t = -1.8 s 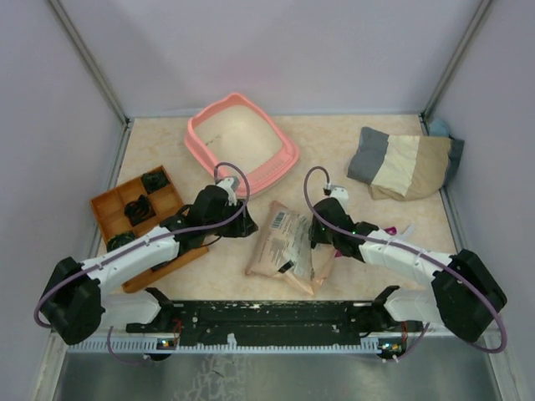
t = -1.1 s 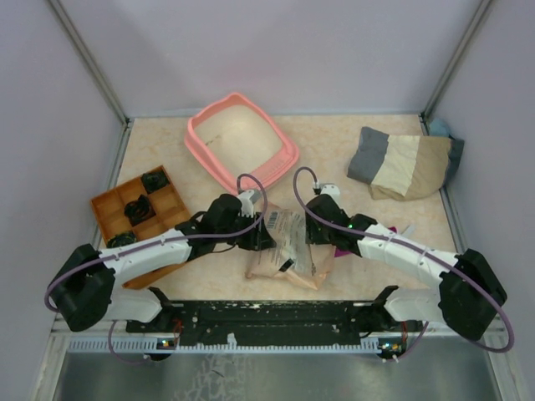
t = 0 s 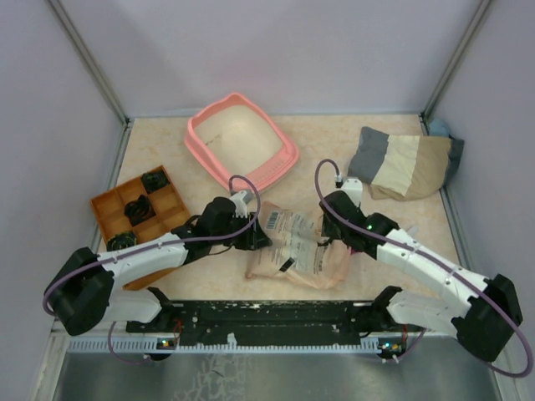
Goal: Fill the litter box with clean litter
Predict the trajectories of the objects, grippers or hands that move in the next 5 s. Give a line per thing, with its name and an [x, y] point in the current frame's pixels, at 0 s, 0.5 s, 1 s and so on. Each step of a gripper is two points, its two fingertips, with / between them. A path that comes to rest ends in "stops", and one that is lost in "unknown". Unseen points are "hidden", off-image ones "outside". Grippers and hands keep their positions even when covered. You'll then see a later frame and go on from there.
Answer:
robot's left gripper: [262, 240]/[270, 242] [261, 240]/[269, 241] [256, 242]/[264, 243] [254, 243]/[263, 243] [250, 231]/[261, 233] [244, 235]/[257, 237] [245, 228]/[257, 230] [237, 214]/[250, 215] [243, 235]/[254, 235] [250, 229]/[261, 230] [252, 230]/[267, 232]
robot's right gripper: [327, 226]/[340, 226] [315, 221]/[324, 220] [314, 226]/[322, 226] [317, 229]/[324, 229] [314, 224]/[315, 224] [308, 219]/[308, 219] [305, 212]/[305, 212] [304, 201]/[304, 201] [326, 205]/[327, 206] [330, 200]/[340, 203] [325, 213]/[336, 215]

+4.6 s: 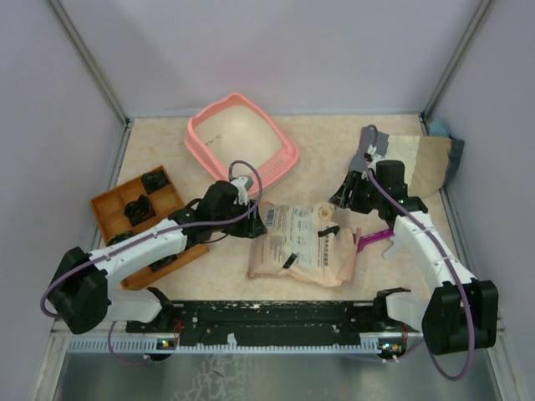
beige litter bag: [301, 243] [292, 243] [282, 243] [273, 243] stops
purple plastic scoop: [361, 242] [360, 243] [359, 243] [358, 243] [358, 243] [358, 243] [358, 243] [358, 243] [358, 244] [361, 241] [356, 229]
robot's left gripper: [254, 228]/[265, 229] [254, 236]/[269, 237] [257, 235]/[257, 235] [235, 230]/[235, 230] [230, 220]/[247, 221] [226, 210]/[249, 218] [227, 218]/[247, 230] [227, 220]/[247, 232] [223, 217]/[244, 228] [221, 215]/[242, 226] [236, 219]/[249, 226]
robot's right gripper: [331, 200]/[343, 203] [321, 217]/[330, 219] [311, 216]/[312, 216] [297, 213]/[297, 213] [307, 212]/[315, 213] [349, 200]/[360, 206] [377, 224]/[388, 235] [376, 225]/[385, 238] [379, 232]/[385, 241] [382, 231]/[385, 237] [378, 207]/[382, 212]

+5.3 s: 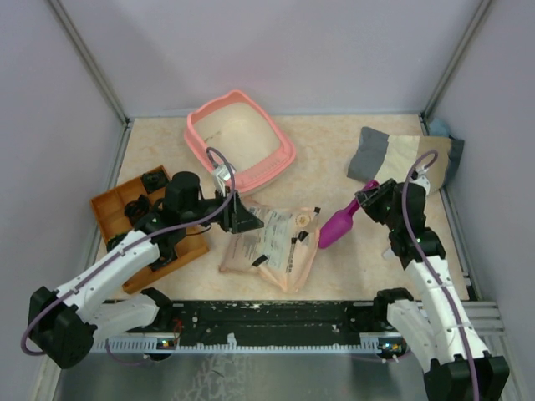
purple plastic scoop: [346, 216] [351, 202] [325, 206] [315, 202] [313, 201] [311, 203] [312, 205] [305, 209] [289, 210] [281, 219] [281, 230]
robot's left gripper: [258, 220]/[263, 223] [271, 217]/[274, 218] [272, 199]/[275, 202] [283, 211]/[285, 212] [294, 218]/[293, 220] [298, 224]/[297, 225] [305, 226]/[305, 226] [296, 227]/[296, 227] [272, 226]/[272, 226] [264, 236]/[264, 236] [261, 249]/[261, 249]
robot's right gripper: [359, 194]/[363, 198] [365, 181]/[370, 184] [329, 181]/[332, 180] [323, 178]/[325, 176] [320, 178]/[322, 176] [316, 179]/[318, 177] [318, 180]/[321, 179] [320, 203]/[333, 193] [325, 211]/[339, 195] [299, 208]/[311, 192] [284, 227]/[289, 216]

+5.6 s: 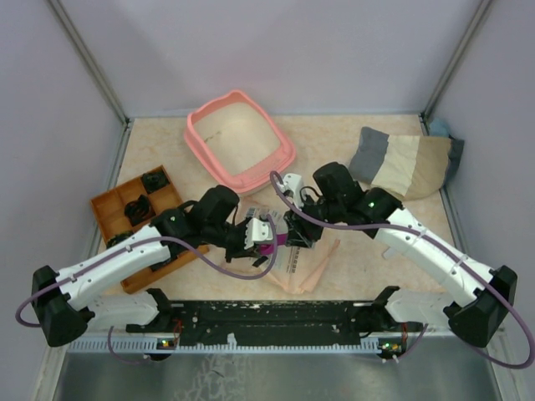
purple plastic scoop: [283, 240] [287, 241] [303, 233] [328, 225] [338, 228] [333, 233] [327, 238] [323, 242] [316, 239] [309, 235] [310, 235]
robot's left gripper: [261, 256]/[261, 256] [262, 252]/[261, 260] [251, 217]/[260, 232] [246, 217]/[263, 227] [230, 222]/[250, 226] [225, 225]/[245, 228] [224, 217]/[241, 221] [230, 227]/[243, 232] [236, 225]/[236, 225] [229, 208]/[236, 211] [234, 232]/[240, 233]
robot's right gripper: [285, 243]/[290, 232] [289, 249]/[290, 243] [310, 237]/[312, 231] [340, 231]/[344, 225] [350, 234]/[354, 228] [335, 237]/[338, 232] [323, 243]/[324, 237] [325, 247]/[327, 242] [319, 241]/[321, 235] [313, 236]/[315, 231] [315, 238]/[317, 232]

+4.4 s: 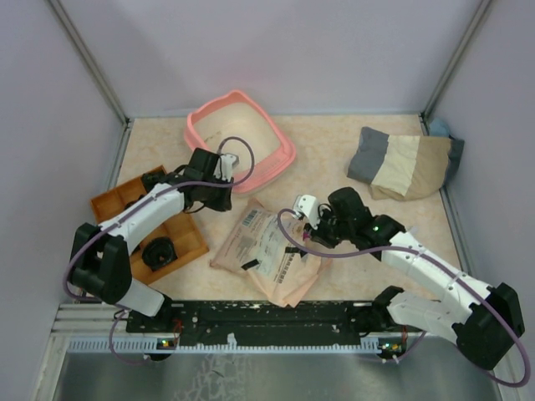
beige litter bag: [271, 251] [270, 252] [269, 250] [273, 242] [274, 241] [274, 241] [274, 241] [273, 241] [273, 241] [271, 239] [268, 235]
purple plastic scoop: [309, 235] [310, 236] [311, 228] stops
robot's left gripper: [229, 207]/[231, 208] [230, 231]/[241, 233] [239, 229]/[239, 229] [240, 217]/[243, 217] [239, 213]/[252, 216] [233, 219]/[248, 221] [233, 219]/[246, 221] [252, 226]/[263, 232] [279, 261]/[288, 280] [301, 270]/[307, 292] [300, 270]/[300, 270]
robot's right gripper: [312, 236]/[314, 230] [315, 238]/[317, 233] [311, 232]/[313, 226] [314, 223]/[316, 218] [324, 229]/[327, 224] [322, 231]/[324, 226] [313, 228]/[316, 223] [318, 230]/[321, 225] stops

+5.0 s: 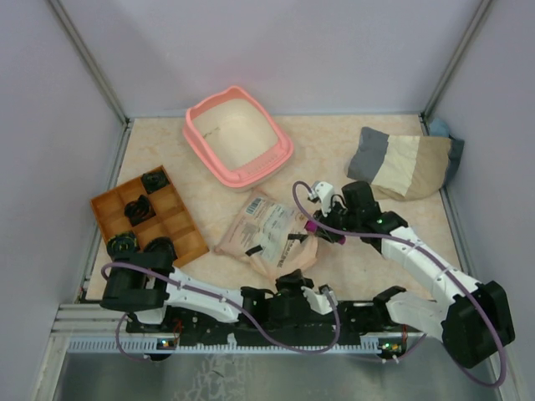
beige litter bag: [268, 236] [265, 232] [263, 229] [263, 228] [262, 226] [260, 225] [260, 224] [261, 223] [262, 222] stops
purple plastic scoop: [314, 226] [313, 226] [315, 226] [323, 227] [327, 228] [325, 229] [325, 229] [324, 226] [324, 223] stops
robot's left gripper: [300, 270]/[300, 271] [287, 252]/[287, 252] [279, 243]/[279, 243] [278, 240]/[278, 240] [267, 228]/[267, 228] [259, 221]/[259, 221] [255, 217]/[255, 217] [252, 211]/[252, 211] [254, 208]/[254, 208] stops
robot's right gripper: [316, 231]/[319, 227] [315, 230]/[318, 226] [317, 229]/[320, 225] [326, 231]/[330, 227] [329, 232]/[332, 228] [327, 233]/[331, 229] [327, 234]/[331, 229] [325, 228]/[329, 224] [328, 228]/[331, 224] [332, 231]/[335, 226] [334, 230]/[338, 225]

